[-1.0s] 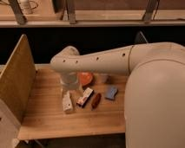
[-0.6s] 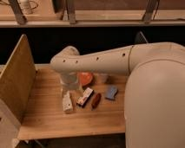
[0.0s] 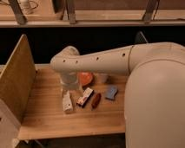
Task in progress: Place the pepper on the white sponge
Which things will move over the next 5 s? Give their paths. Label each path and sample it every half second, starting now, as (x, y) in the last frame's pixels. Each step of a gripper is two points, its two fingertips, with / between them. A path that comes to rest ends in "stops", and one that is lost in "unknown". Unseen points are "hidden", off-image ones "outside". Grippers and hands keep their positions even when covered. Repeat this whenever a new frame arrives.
robot's right gripper: (64, 98)/(82, 96) (64, 98)/(82, 96) (64, 98)/(82, 96) (66, 90)/(84, 88) (74, 87)/(91, 85) (76, 88)/(92, 87) (82, 95)/(98, 95) (90, 100)/(106, 103) (91, 98)/(106, 102) (91, 98)/(106, 101) (93, 97)/(108, 100)

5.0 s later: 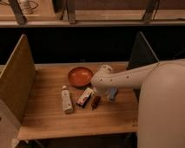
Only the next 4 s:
dark red pepper: (96, 101) (96, 101) (98, 103) (99, 97) (106, 90) (111, 91) (112, 91) stops
robot's right gripper: (93, 97)/(108, 100) (91, 99)/(106, 102) (93, 104)/(105, 107) (99, 102)/(100, 102) (104, 92)/(105, 93) (113, 94)/(114, 94) (110, 94)/(116, 95) (106, 92)/(121, 97) (105, 92)/(122, 97)

